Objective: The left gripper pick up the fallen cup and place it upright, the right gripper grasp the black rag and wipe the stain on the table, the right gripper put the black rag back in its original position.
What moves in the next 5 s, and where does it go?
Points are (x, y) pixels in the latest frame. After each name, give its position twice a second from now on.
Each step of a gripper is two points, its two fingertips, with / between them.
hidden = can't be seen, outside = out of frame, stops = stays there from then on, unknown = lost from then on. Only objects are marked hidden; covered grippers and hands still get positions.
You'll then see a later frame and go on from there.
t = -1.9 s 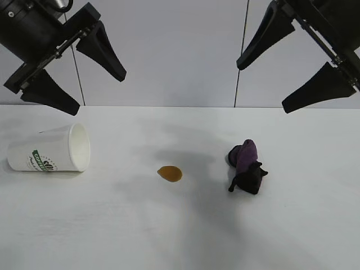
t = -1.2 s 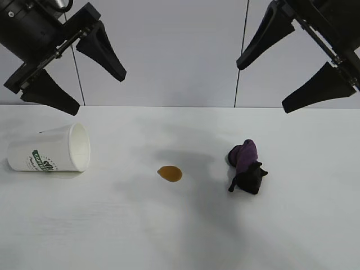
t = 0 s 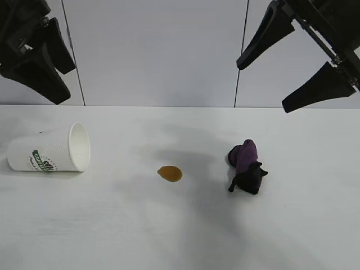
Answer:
white paper coffee cup: (52, 149) (52, 149) (52, 149) (52, 149) (52, 149) (52, 149) (52, 149) (52, 149) (52, 148) (54, 145) (55, 142)
left gripper: (64, 101)/(70, 70) (51, 100)/(60, 63) (33, 109)/(46, 70) (54, 128)/(62, 90) (55, 139)/(64, 101) (54, 152)/(65, 114) (54, 164)/(67, 125) (58, 171)/(71, 130) (59, 175)/(72, 133) (63, 167)/(74, 130) (67, 160)/(75, 127)

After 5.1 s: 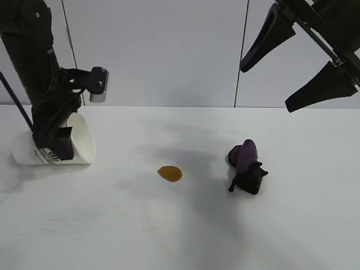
white paper coffee cup: (56, 142) (69, 108) (82, 74) (83, 86) (81, 108) (81, 120) (79, 130) (78, 134) (78, 138) (77, 138) (73, 140)
left gripper: (67, 159)/(75, 127) (82, 116)/(87, 94) (97, 73)/(99, 62) (97, 82)/(98, 74) (94, 104)/(94, 95) (95, 116)/(94, 106) (93, 128)/(92, 117) (93, 133)/(91, 121) (92, 137)/(91, 125) (92, 138)/(90, 125) (92, 140)/(86, 124)

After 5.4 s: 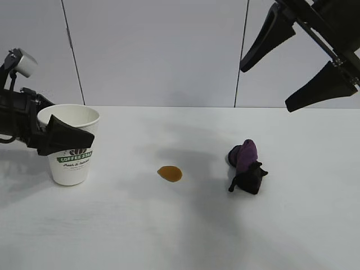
white paper coffee cup: (69, 142) (69, 142) (69, 142) (67, 143) (59, 147) stops
left gripper: (93, 142)/(82, 123) (93, 141)/(80, 122) (93, 141)/(80, 121) (92, 148)/(73, 126) (80, 142)/(63, 119) (72, 115)/(54, 92) outside outside outside outside outside

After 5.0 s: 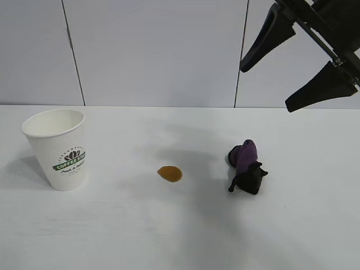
black and purple rag: (247, 168) (247, 168) (247, 168) (247, 168) (247, 168) (247, 168) (247, 168) (248, 169) (238, 160) (187, 160) (155, 152)
right gripper: (241, 69)/(287, 108) (262, 90)/(312, 118) (264, 108)/(311, 128) (251, 123)/(289, 138) (231, 137)/(262, 145) (236, 155)/(270, 158) (239, 160)/(265, 163) (243, 165)/(254, 167) (236, 159)/(240, 161) (183, 160)/(188, 162) (151, 153)/(156, 154)

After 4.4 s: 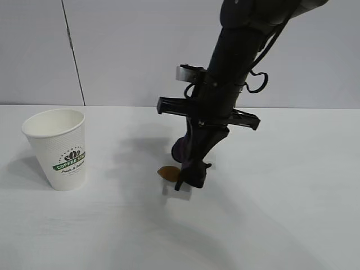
black and purple rag: (191, 161) (157, 152) (156, 162) (164, 167) (172, 173) (168, 172) (155, 167) (142, 162) (157, 162) (181, 164) (204, 165)
right gripper: (187, 161)/(192, 163) (153, 152)/(157, 154) (153, 162)/(157, 164) (162, 167)/(166, 169) (170, 172)/(175, 174) (166, 171)/(170, 173) (153, 166)/(157, 168) (140, 161)/(144, 162) (156, 160)/(161, 162) (180, 161)/(184, 162) (203, 162)/(208, 163)

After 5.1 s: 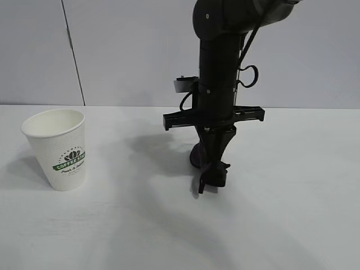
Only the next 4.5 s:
black and purple rag: (209, 165) (204, 167) (199, 169) stops
right gripper: (209, 163)/(214, 163) (196, 163)/(219, 163) (183, 163)/(224, 163) (181, 111)/(232, 114) (192, 1)/(250, 16) outside outside outside outside outside

